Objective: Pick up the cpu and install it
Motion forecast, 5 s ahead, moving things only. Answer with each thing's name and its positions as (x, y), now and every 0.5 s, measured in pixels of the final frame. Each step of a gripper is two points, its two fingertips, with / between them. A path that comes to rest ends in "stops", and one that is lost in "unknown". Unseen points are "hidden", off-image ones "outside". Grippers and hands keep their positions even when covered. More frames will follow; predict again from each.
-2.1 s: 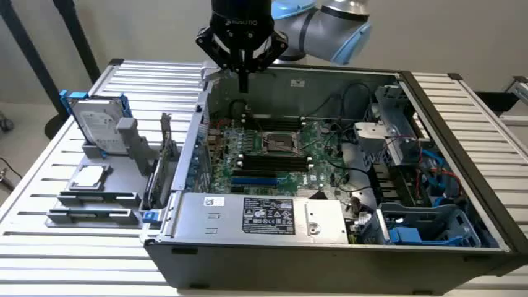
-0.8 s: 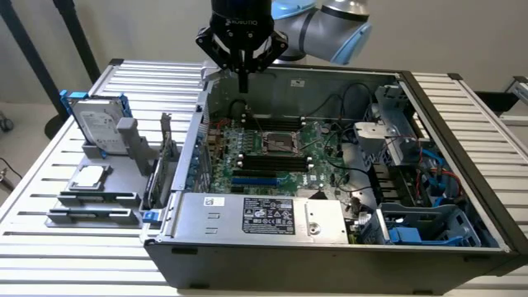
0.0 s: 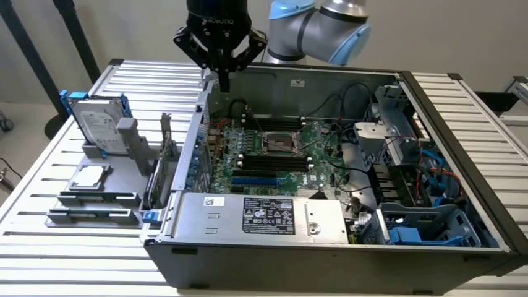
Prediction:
gripper: (227, 90)/(227, 90) (213, 90)/(213, 90) (199, 90)/(198, 90) (185, 89)/(184, 89) (170, 89)/(170, 89) (156, 89)/(156, 89) (142, 91)/(142, 91) (129, 93)/(128, 93) (115, 96)/(115, 96) (102, 98)/(102, 98) (89, 100)/(89, 100)

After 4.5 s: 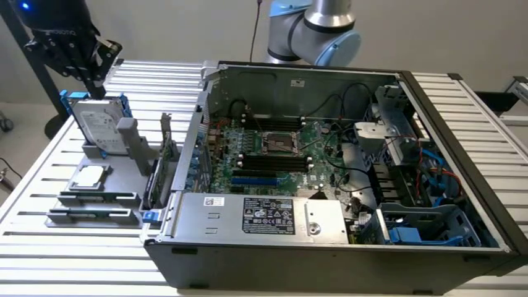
gripper: (102, 98)/(102, 98) (89, 100)/(89, 100) (76, 102)/(76, 102) (65, 104)/(65, 104) (64, 104)/(64, 104) (64, 104)/(64, 104) (64, 104)/(64, 104) (70, 105)/(59, 104) (77, 109)/(56, 107) (85, 112)/(51, 109) (89, 115)/(50, 113)

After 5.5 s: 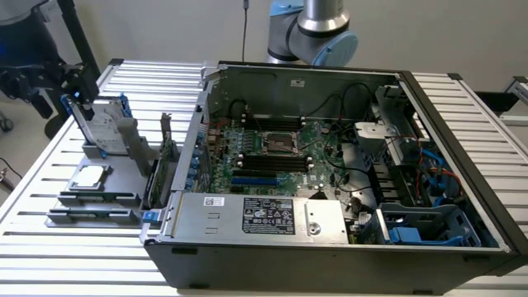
gripper: (91, 119)/(52, 117) (92, 124)/(54, 122) (93, 129)/(56, 127) (94, 135)/(57, 133) (95, 141)/(58, 139) (96, 146)/(59, 144) (97, 150)/(61, 148) (98, 154)/(62, 152) (98, 157)/(63, 155) (98, 160)/(63, 158) (98, 163)/(64, 161)

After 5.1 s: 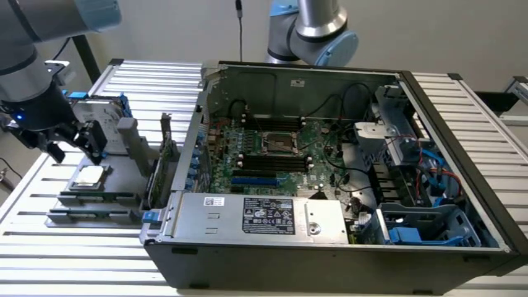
gripper: (99, 164)/(64, 162) (100, 167)/(66, 165) (101, 171)/(68, 169) (103, 174)/(69, 172) (104, 176)/(71, 174) stops

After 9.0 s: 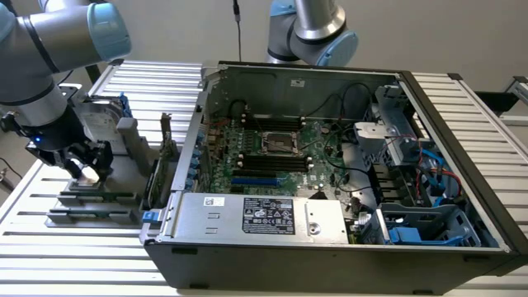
silver CPU chip: (88, 177) (87, 174) (85, 172) (83, 169) (82, 167) (77, 159) (72, 152) (68, 143) (64, 135) (64, 125) (66, 116)
gripper: (105, 179)/(79, 178) (104, 179)/(80, 178) (103, 179)/(81, 178) (102, 177)/(79, 175) (98, 171)/(75, 169) (93, 163)/(70, 162) (89, 155)/(64, 154) (85, 147)/(59, 145) (83, 137)/(57, 136) (82, 127)/(55, 126) (82, 117)/(54, 116)

